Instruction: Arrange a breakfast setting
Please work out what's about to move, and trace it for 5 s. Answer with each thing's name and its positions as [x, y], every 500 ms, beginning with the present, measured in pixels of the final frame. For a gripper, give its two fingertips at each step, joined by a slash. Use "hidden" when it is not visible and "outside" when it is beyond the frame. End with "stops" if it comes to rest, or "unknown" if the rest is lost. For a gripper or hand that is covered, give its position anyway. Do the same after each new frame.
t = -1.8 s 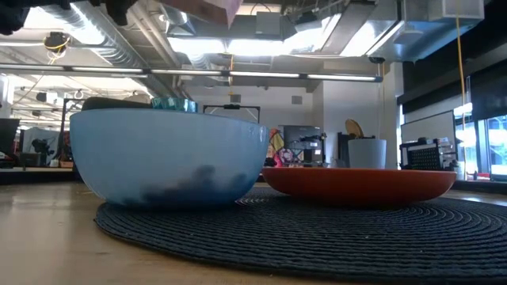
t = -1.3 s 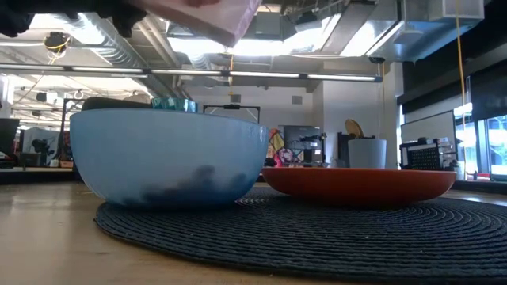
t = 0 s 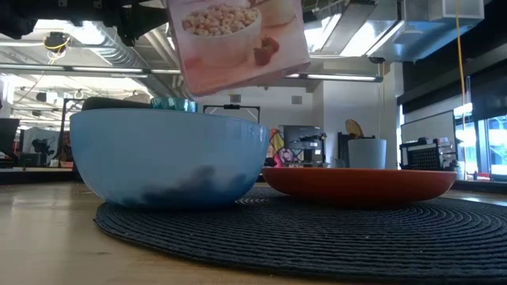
pink cereal box: [235, 25] [256, 49] [277, 73] [269, 74] [267, 65] [263, 74] [257, 85] [252, 97] [263, 111] [272, 118] [272, 122]
robot's left gripper: [177, 13]/outside [177, 22]/[176, 4] [177, 29]/[175, 12] [176, 31]/[178, 18] [204, 29]/[211, 20] [235, 46]/[243, 35] [245, 56]/[249, 52] [242, 64]/[245, 61] [252, 70]/[255, 68] [266, 79]/[269, 78] [262, 96]/[266, 96]
robot's right gripper: outside outside [304, 40]/[304, 40] [290, 48]/[290, 48] [290, 39]/[290, 39] [290, 42]/[290, 42] [287, 52]/[287, 52] [301, 36]/[296, 49] [306, 10]/[298, 24] [298, 4]/[287, 20] outside/[291, 3]

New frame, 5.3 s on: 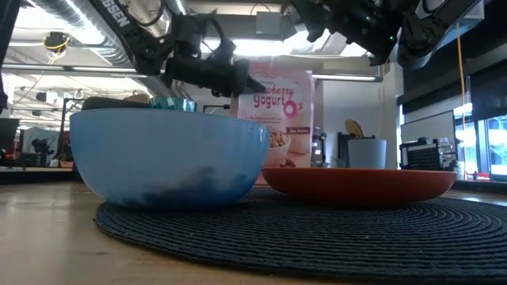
bagel half: [139, 112] [139, 112] [139, 112] [139, 112] [139, 112] [139, 112] [139, 112] [139, 112] [142, 111] [153, 64] [175, 44]
robot's left gripper: [259, 91]/[265, 90] [249, 67]/[261, 63] [231, 33]/[241, 31] [208, 47]/[219, 47] [162, 75]/[172, 76] [146, 93]/[156, 93] [134, 100]/[142, 101] [137, 106]/[142, 107] [142, 104]/[145, 104] [146, 55]/[149, 54] [172, 24]/[173, 21]
robot's right gripper: outside outside outside/[290, 0] outside/[289, 1] outside/[289, 1] outside/[290, 0] outside/[290, 0] outside/[289, 0] outside/[289, 1] outside outside/[262, 3]

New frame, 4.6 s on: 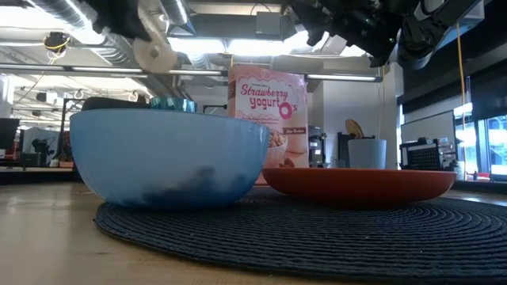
bagel half: [155, 53] [180, 41] [205, 30] [216, 25] [222, 27] [248, 58] [288, 108] hidden hidden hidden hidden
robot's left gripper: [149, 43]/[151, 42] [179, 17]/[179, 13] [199, 19]/[200, 15] [207, 16]/[208, 13] [212, 21]/[213, 15] [210, 20]/[211, 2] [200, 37]/[203, 23] [198, 36]/[201, 23] [201, 51]/[206, 40] [201, 57]/[207, 49] [217, 20]/[213, 5]
robot's right gripper: outside/[289, 1] outside/[253, 11] [232, 4]/[230, 25] [230, 21]/[230, 27] [232, 25]/[232, 29] [252, 41]/[252, 45] [308, 92]/[307, 97] [327, 142]/[327, 147] [327, 150]/[328, 160] [326, 135]/[335, 151] [407, 87]/[419, 94]

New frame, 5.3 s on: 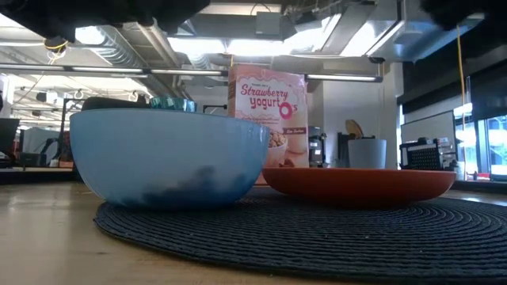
red apple: hidden hidden hidden hidden hidden hidden hidden hidden [445, 40] [418, 34] [378, 47]
robot's left gripper: [211, 1]/outside [215, 6]/outside [224, 19]/[216, 4] [225, 24]/[216, 9] [225, 28]/[216, 14] [225, 28]/[216, 14] [225, 28]/[216, 14] [225, 27]/[216, 10] [221, 1]/outside [255, 7]/outside outside
robot's right gripper: outside outside outside outside outside outside outside outside [439, 42]/[456, 59] [399, 15]/[407, 33] [354, 52]/[367, 54]

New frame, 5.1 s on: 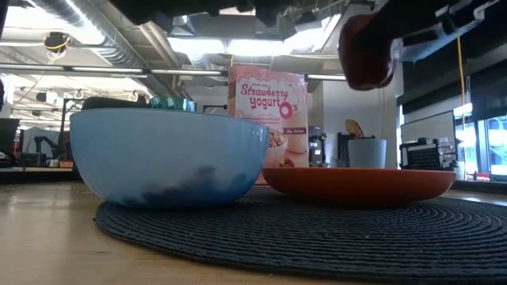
red apple: [370, 51] [356, 45] [356, 42] [356, 43] [356, 44] [355, 48] [352, 54] [359, 72] [376, 117] [404, 136] [398, 145]
robot's left gripper: outside outside outside [361, 4]/outside [363, 2]/outside [363, 7]/[363, 0] [364, 22]/[364, 20] [358, 46]/[358, 46] [383, 76]/[383, 76] [419, 84]/[419, 84] [415, 100]/[415, 99]
robot's right gripper: [352, 49]/[366, 52] [336, 43]/[349, 45] [336, 43]/[349, 44] [336, 43]/[348, 44] [335, 42]/[347, 43] [330, 48]/[343, 49] [329, 50]/[342, 52] [326, 37]/[343, 43] [362, 6]/[374, 32] outside/[386, 8] outside/[386, 8]

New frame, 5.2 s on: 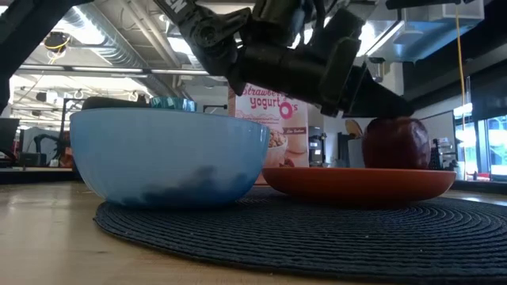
teal drinking glass: [173, 140] [173, 140] [173, 140] [173, 140] [173, 140] [178, 135] [198, 123] [230, 120] [238, 121] [236, 127] [237, 130]
robot's left gripper: [411, 108]/[412, 108] [407, 111]/[413, 107] [354, 58]/[360, 47] [214, 63]/[218, 59] [173, 97]/[170, 95] [170, 121]/[168, 121] [195, 99]/[195, 99] [221, 102]/[220, 102] [222, 97]/[222, 96] [221, 98]/[220, 98] [226, 101]/[218, 99]
robot's right gripper: outside/[386, 7] outside/[385, 4] outside [337, 39]/[355, 47] [298, 36]/[311, 51] [297, 40]/[310, 55] [304, 48]/[315, 59] [340, 49]/[348, 60] [351, 48]/[358, 57] stops

